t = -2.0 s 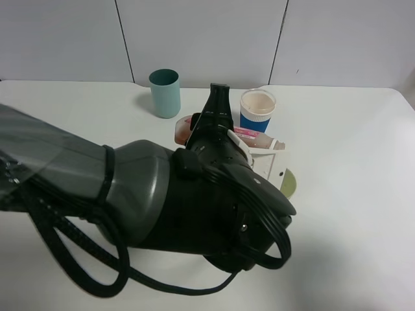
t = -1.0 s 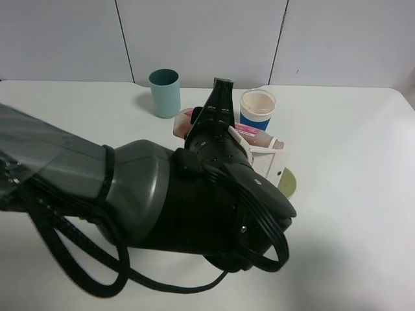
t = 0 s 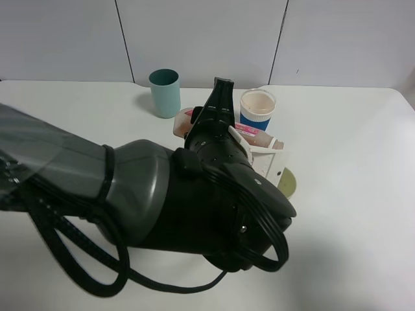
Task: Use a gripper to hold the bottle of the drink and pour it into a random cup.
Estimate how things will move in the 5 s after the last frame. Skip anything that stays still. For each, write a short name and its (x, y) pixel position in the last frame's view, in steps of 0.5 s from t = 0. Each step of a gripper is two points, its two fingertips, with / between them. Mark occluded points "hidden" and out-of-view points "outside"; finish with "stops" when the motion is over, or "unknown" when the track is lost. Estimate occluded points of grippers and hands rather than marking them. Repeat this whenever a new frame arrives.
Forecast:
clear plastic drink bottle with pink and white label: (224, 132) (222, 131) (221, 130) (220, 130) (220, 130) (220, 129) (223, 126) (225, 123) (226, 121) (228, 119) (231, 116)
black robot gripper: (193, 144)/(198, 110) (191, 143)/(198, 108) (190, 142)/(197, 106) (189, 142)/(196, 106) (189, 142)/(196, 106) (190, 141)/(197, 105) (191, 137)/(200, 102) (193, 134)/(203, 99) (195, 131)/(205, 96) (196, 127)/(208, 92) (198, 122)/(212, 88)

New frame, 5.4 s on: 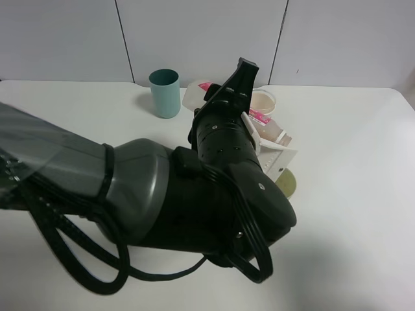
clear plastic drink bottle with pink and white label: (232, 113) (234, 112) (234, 111) (238, 117) (256, 105) (272, 62) (269, 41) (243, 55) (168, 61) (151, 94) (134, 127)
black robot gripper: (200, 119)/(214, 86) (201, 118)/(216, 84) (201, 117)/(216, 84) (207, 128)/(215, 94) (239, 124)/(232, 94) (279, 84)/(252, 69) (280, 56)/(248, 47) (248, 67)/(224, 57) (189, 82)/(165, 68) (170, 113)/(150, 99) (151, 145)/(134, 129)

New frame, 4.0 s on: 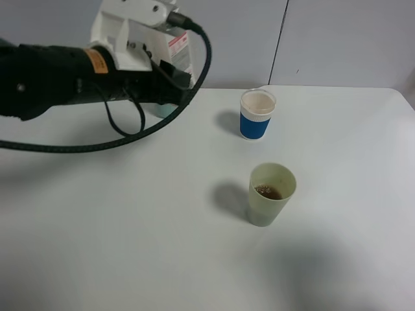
clear plastic drink bottle with pink and white label: (169, 58) (153, 91) (136, 124) (128, 144) (131, 148) (132, 152) stops
black robot gripper: (191, 79)/(166, 65) (172, 111)/(151, 96) (153, 143)/(136, 127) (143, 162)/(128, 146) (145, 166)/(131, 149) (148, 171)/(133, 154) (155, 179)/(128, 149) (144, 176)/(115, 147) (111, 163)/(85, 137) (61, 139)/(39, 122) outside

